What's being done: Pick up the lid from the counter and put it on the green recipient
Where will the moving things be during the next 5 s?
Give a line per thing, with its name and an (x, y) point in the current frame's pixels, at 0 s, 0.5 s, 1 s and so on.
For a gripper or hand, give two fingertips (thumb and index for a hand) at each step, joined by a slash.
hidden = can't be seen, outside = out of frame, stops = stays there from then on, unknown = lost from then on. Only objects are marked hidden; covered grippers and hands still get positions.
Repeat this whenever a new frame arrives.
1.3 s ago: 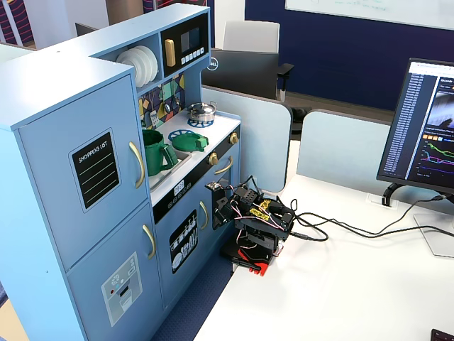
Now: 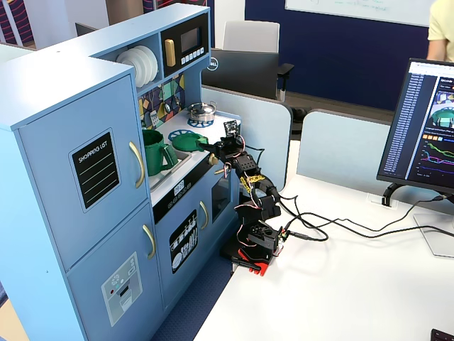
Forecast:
green lid: (189, 142) (189, 142) (189, 142) (183, 133) (168, 123) (153, 125) (150, 132) stops
black robot gripper: (199, 146)/(201, 143) (196, 148)/(202, 146) (192, 146)/(198, 143) (186, 135)/(192, 132) (174, 124)/(179, 121) (160, 126)/(165, 122) (156, 132)/(161, 128) (157, 135)/(163, 129) (154, 134)/(165, 125) (160, 143)/(172, 132) (201, 189)/(204, 183)
human hand: outside outside outside outside outside (382, 87)/(373, 96) (369, 81)/(359, 92) (366, 87)/(355, 98) (381, 77)/(372, 88) (399, 67)/(394, 78) (405, 70)/(399, 80)

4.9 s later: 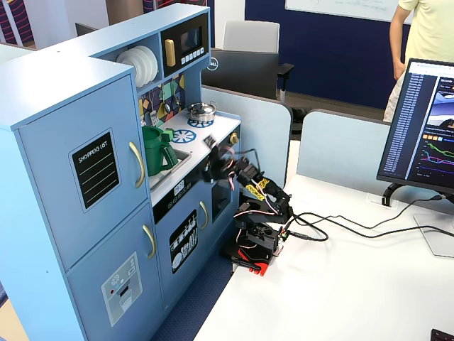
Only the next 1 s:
black robot gripper: (198, 180)/(201, 173) (214, 227)/(216, 224) (214, 229)/(216, 227)

